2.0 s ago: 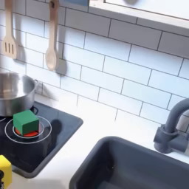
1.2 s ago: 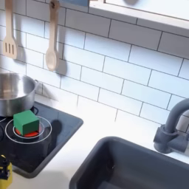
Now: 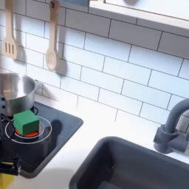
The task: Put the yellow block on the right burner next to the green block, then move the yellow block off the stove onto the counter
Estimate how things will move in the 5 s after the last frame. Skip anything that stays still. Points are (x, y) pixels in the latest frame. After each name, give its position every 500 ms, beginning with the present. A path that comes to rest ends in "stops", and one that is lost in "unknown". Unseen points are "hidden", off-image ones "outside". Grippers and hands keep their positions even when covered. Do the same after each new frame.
yellow block: (4, 173) (4, 173) (4, 172) (4, 171) (4, 171) (4, 170) stops

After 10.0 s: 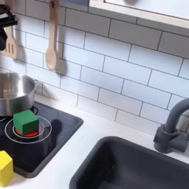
gripper: outside (3, 21) (5, 7) outside outside outside outside outside outside outside outside

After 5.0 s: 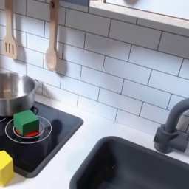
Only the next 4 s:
gripper: outside outside outside (16, 13) (5, 41) outside outside outside outside

